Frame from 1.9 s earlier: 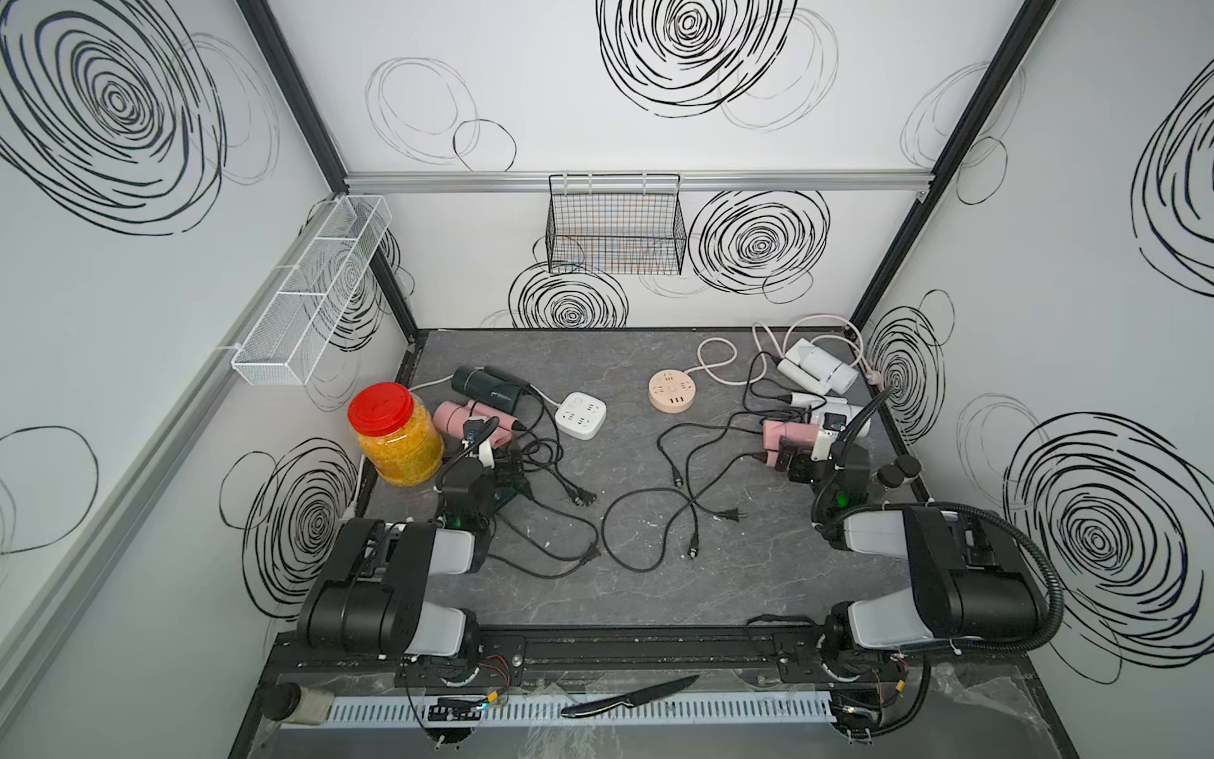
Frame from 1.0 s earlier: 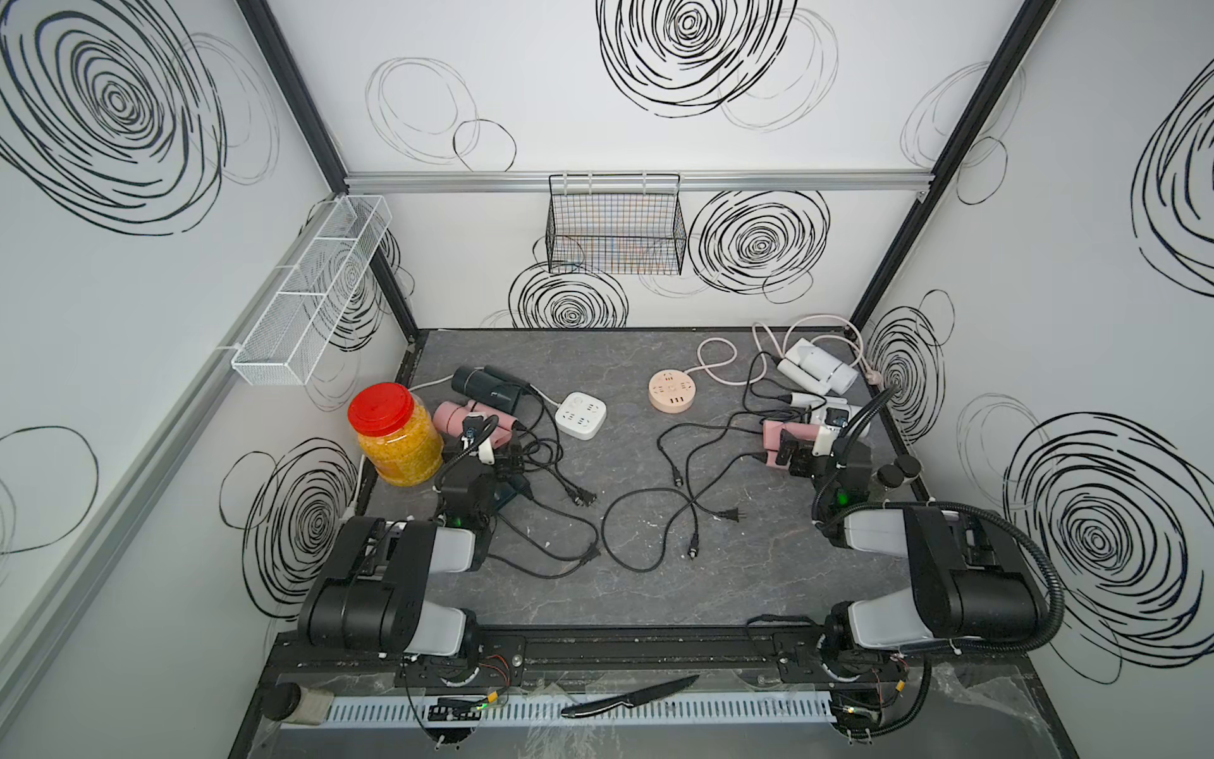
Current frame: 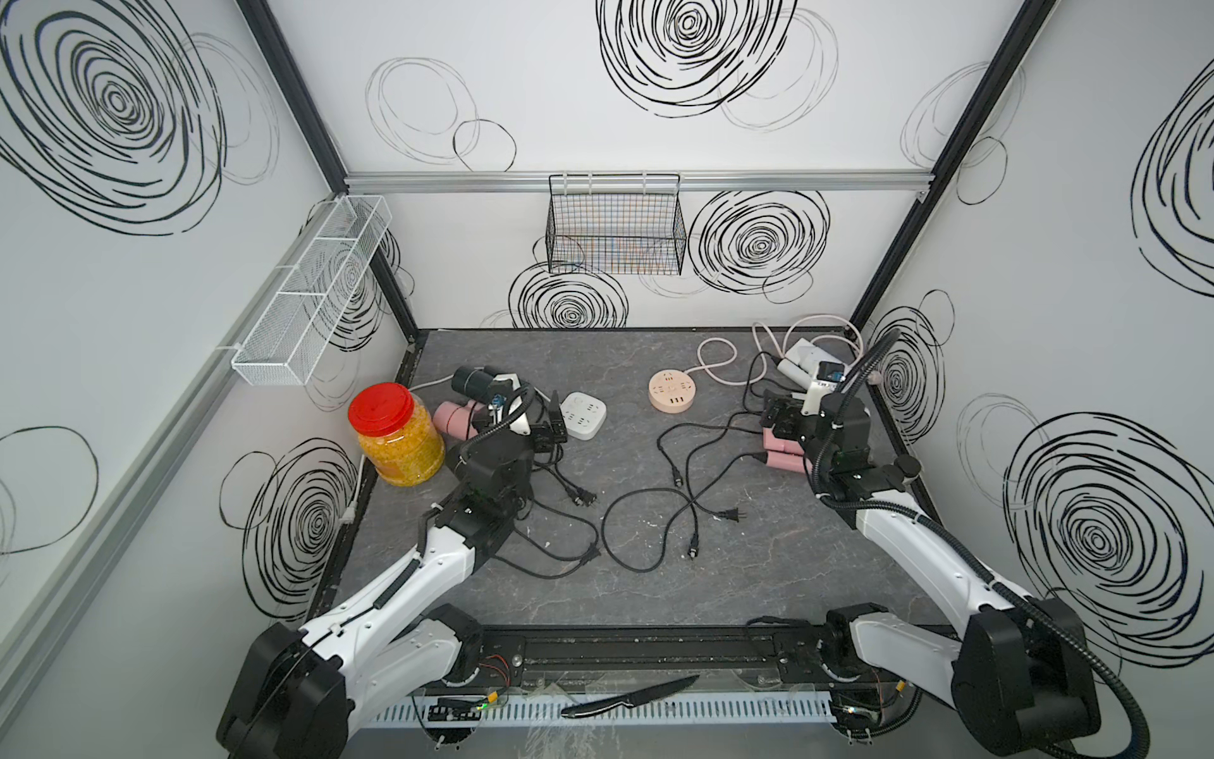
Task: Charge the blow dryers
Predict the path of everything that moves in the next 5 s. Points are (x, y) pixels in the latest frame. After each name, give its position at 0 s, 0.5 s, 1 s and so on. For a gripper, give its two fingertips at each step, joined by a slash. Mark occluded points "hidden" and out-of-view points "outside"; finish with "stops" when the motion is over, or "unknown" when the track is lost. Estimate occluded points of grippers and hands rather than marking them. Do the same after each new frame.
robot's left gripper: (501, 397)/(553, 392) (546, 445)/(592, 446) (544, 463)/(587, 461) (551, 461)/(593, 461) (556, 464)/(598, 465) (572, 461)/(612, 463) (622, 437)/(650, 436) (667, 422)/(688, 417) (690, 417)/(694, 416) (687, 423)/(693, 421) (619, 430)/(636, 429)
robot's right gripper: (766, 392)/(807, 399) (682, 433)/(707, 433) (654, 441)/(675, 440) (652, 444)/(668, 443) (668, 464)/(681, 463) (672, 469)/(678, 468) (677, 446)/(683, 445) (678, 448)/(684, 446) stops

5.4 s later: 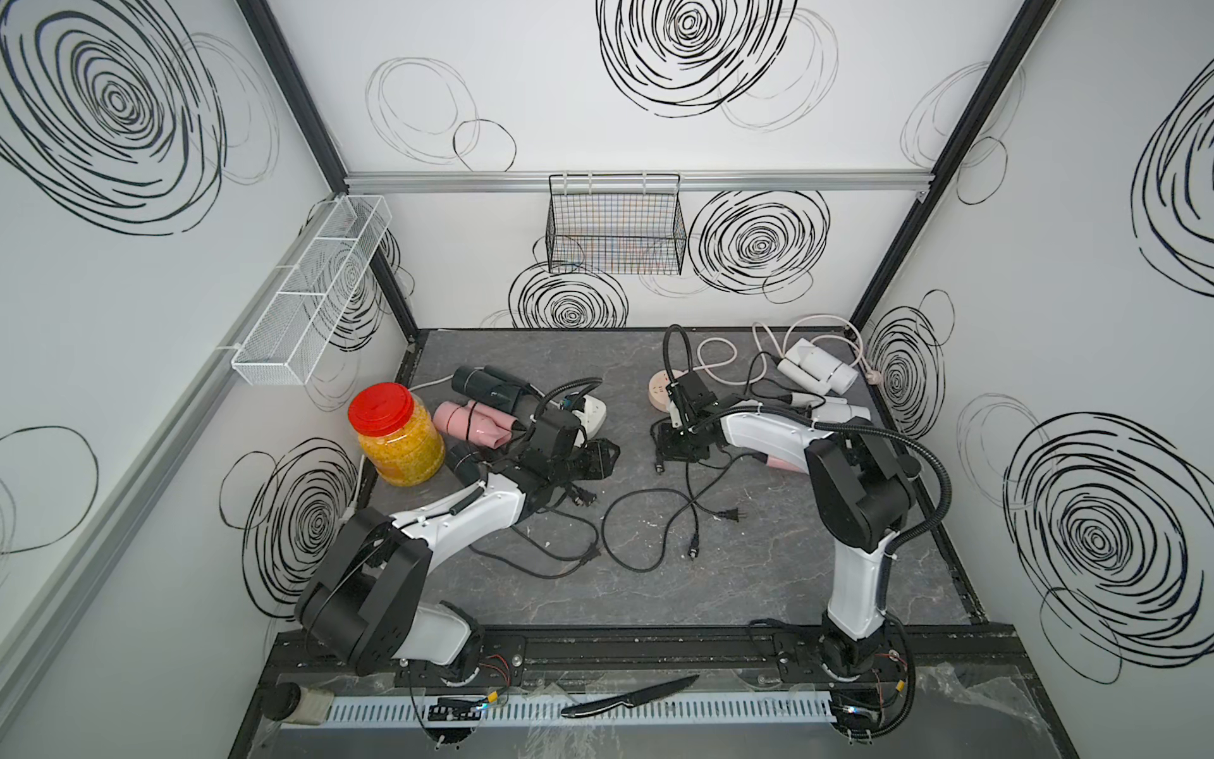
black dryer plug: (658, 463) (667, 463) (678, 463) (683, 461) stops
robot's left gripper: (600, 452)/(619, 451) (604, 453)/(622, 452) (637, 445)/(657, 438) (676, 432)/(692, 426) (671, 431)/(691, 426) (665, 437)/(688, 432) (687, 431)/(692, 429) (696, 429)/(699, 429) (702, 436)/(704, 437) stops
robot's right gripper: (657, 454)/(670, 455) (656, 460)/(664, 460) (674, 453)/(680, 452) (677, 456)/(682, 456) (680, 455)/(685, 455) (682, 456)/(688, 455) (683, 456)/(690, 456) (688, 453)/(703, 454) (686, 464)/(698, 464) (686, 468)/(697, 468) (684, 472)/(692, 472)

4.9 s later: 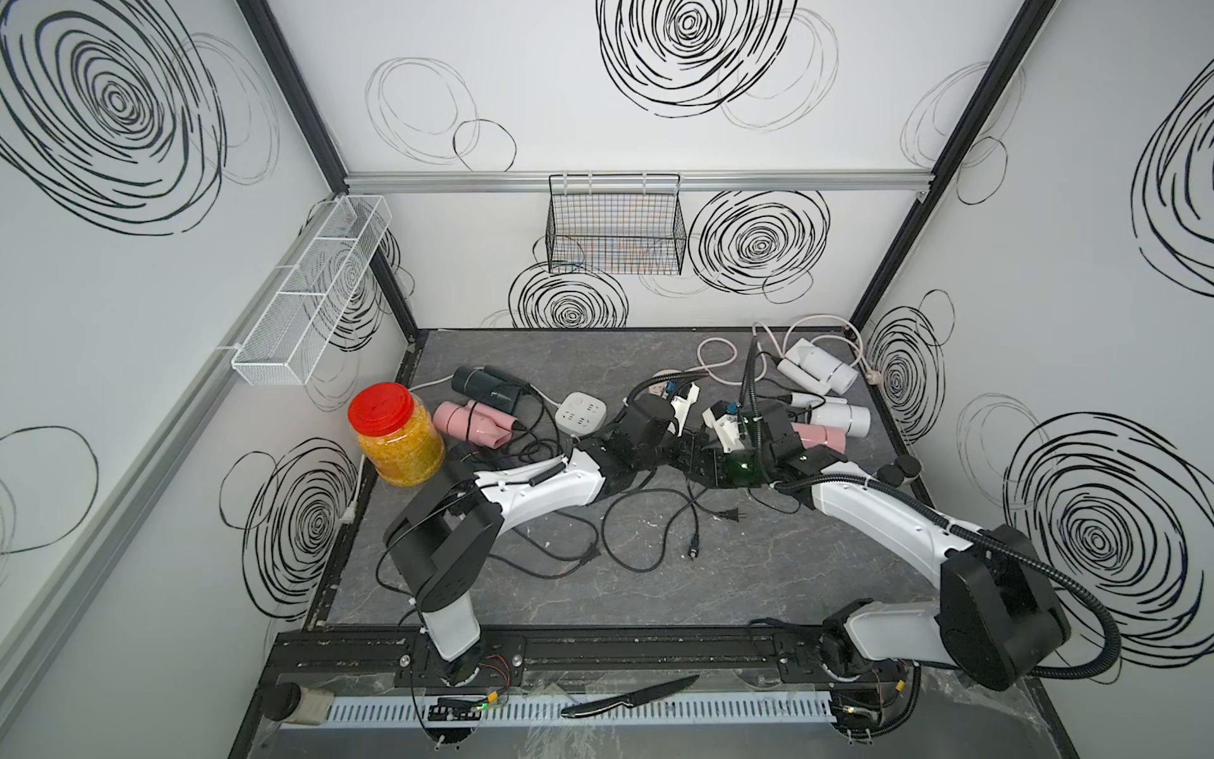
black dryer plug: (690, 459) (706, 449) (718, 402) (715, 371) (708, 363) (702, 355) (698, 365) (713, 309) (725, 259) (730, 249) (724, 310)
robot's left gripper: (705, 437)/(708, 438) (678, 416)/(704, 419) (629, 388)/(665, 384) (627, 402)/(664, 398) (624, 401)/(659, 395) (625, 394)/(659, 384) (631, 400)/(661, 389) (650, 398)/(676, 393) (704, 381)/(732, 382) (693, 388)/(722, 388) (647, 386)/(679, 383)
robot's right gripper: (683, 471)/(692, 472) (694, 461)/(699, 462) (713, 395)/(719, 396) (720, 335)/(725, 335) (725, 293)/(731, 292) (697, 344)/(702, 343) (692, 359)/(697, 359) (702, 292)/(708, 291) (709, 224)/(717, 222) (722, 215)/(730, 212) (717, 287)/(724, 285)

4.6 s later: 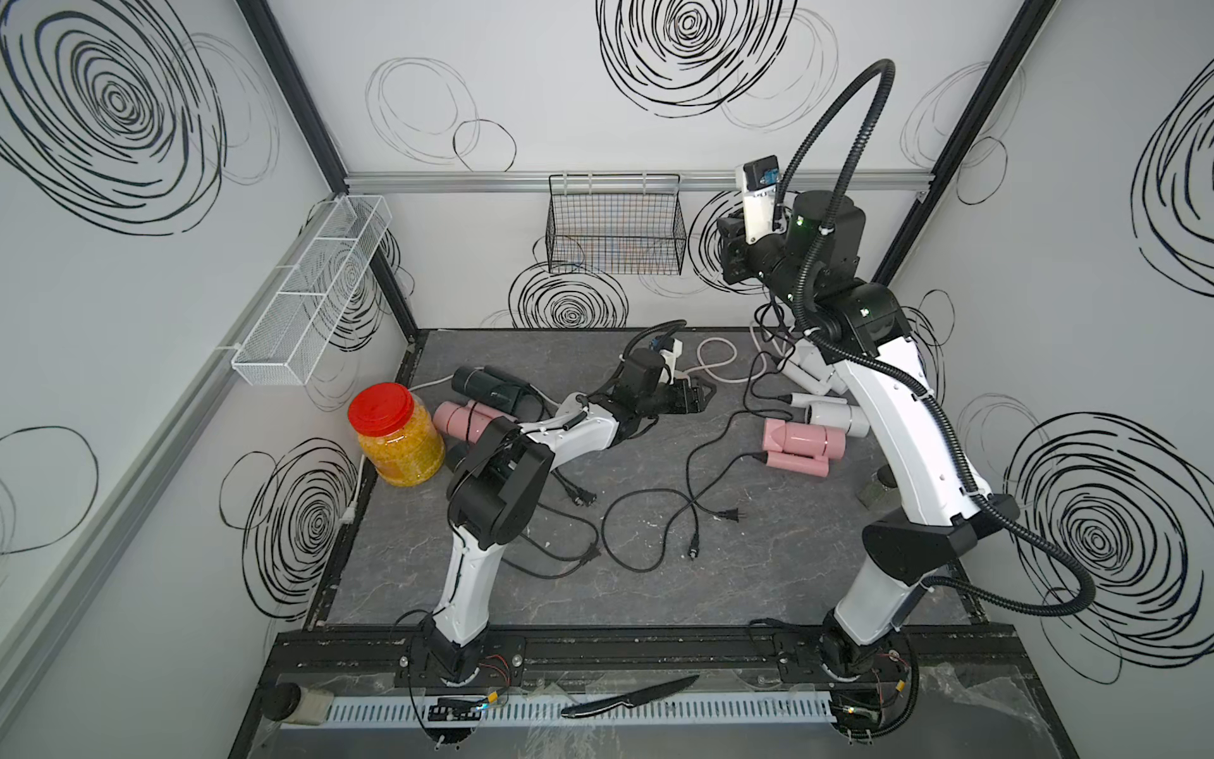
black dryer plug: (730, 252) (723, 319) (745, 324) (724, 341) (687, 365) (683, 371) (688, 368) (687, 374) (685, 377) stops
robot's left gripper: (686, 389)/(716, 388) (645, 387)/(676, 384) (644, 391)/(676, 388) (636, 388)/(668, 385) (623, 394)/(652, 388) (632, 406)/(656, 400) (639, 402)/(663, 396) stops
robot's right gripper: (722, 221)/(730, 218) (718, 295)/(725, 293) (732, 303)/(739, 302) (730, 302)/(737, 301) (682, 354)/(687, 353) (687, 359)/(692, 358) (684, 364)/(689, 364) (683, 368)/(688, 368) stops

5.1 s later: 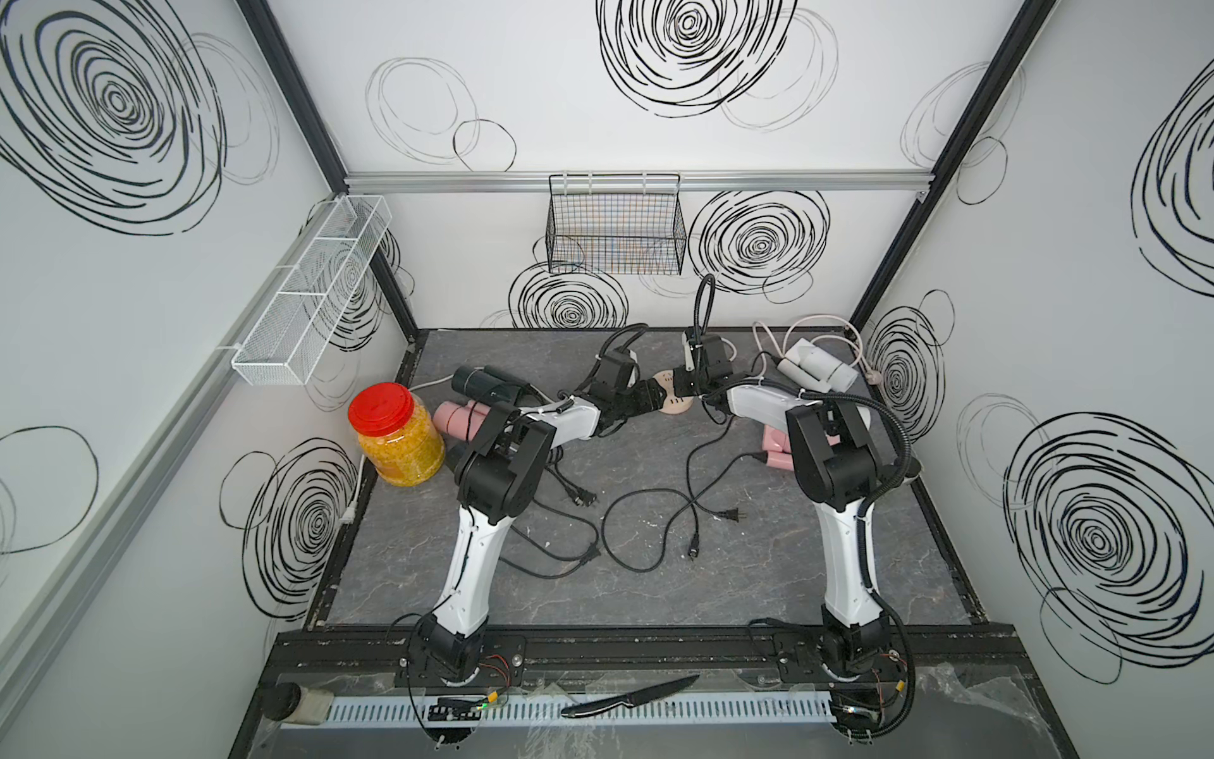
round pink power strip: (671, 393) (671, 408) (675, 417) stops
black dryer plug: (679, 383) (677, 400) (681, 412) stops
robot's right gripper: (680, 376)/(685, 375) (681, 392)/(687, 391) (684, 402)/(690, 402) (685, 404)/(690, 404) (686, 406)/(691, 405) (686, 409)/(691, 409) (685, 409)/(691, 409) (685, 409)/(690, 409) (679, 413)/(687, 412) (676, 419)/(693, 417) (683, 420)/(700, 419)

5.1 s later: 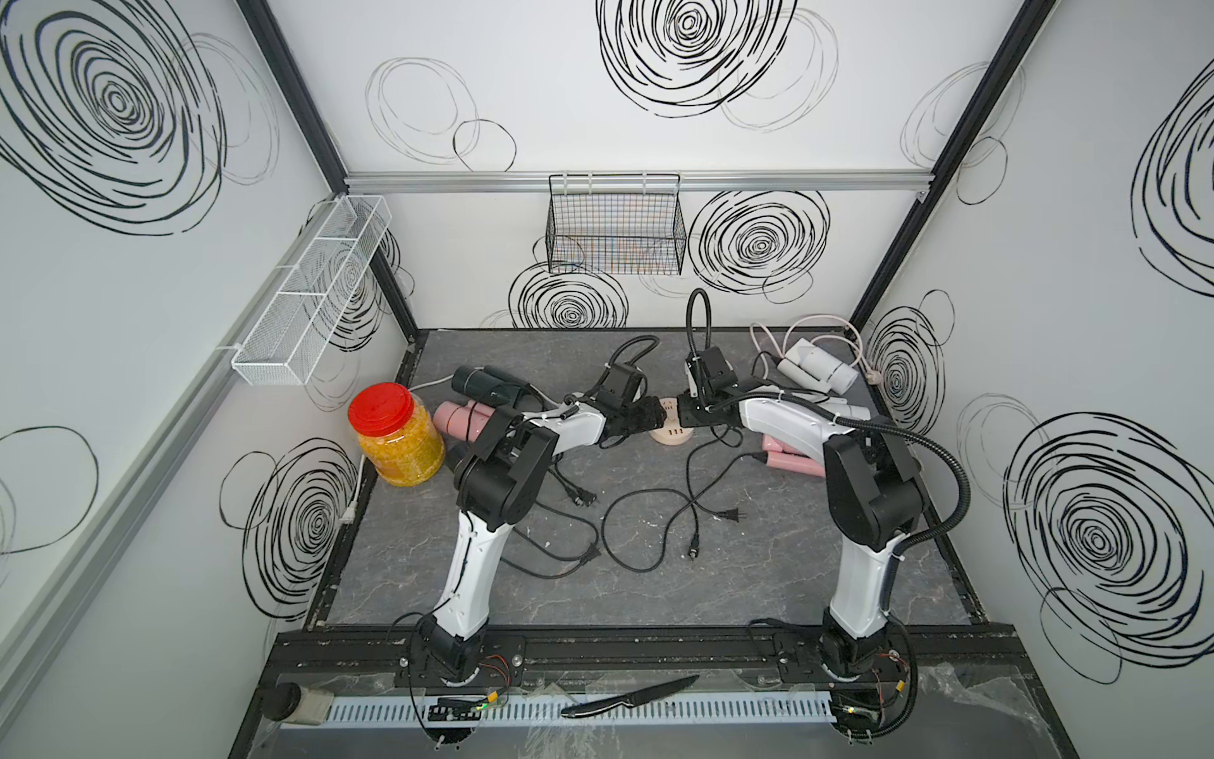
robot's left gripper: (646, 420)/(666, 415) (646, 420)/(666, 415) (646, 420)/(666, 416) (646, 421)/(666, 416) (646, 421)/(666, 416) (646, 421)/(666, 416) (632, 417)/(652, 411) (628, 407)/(647, 400) stops

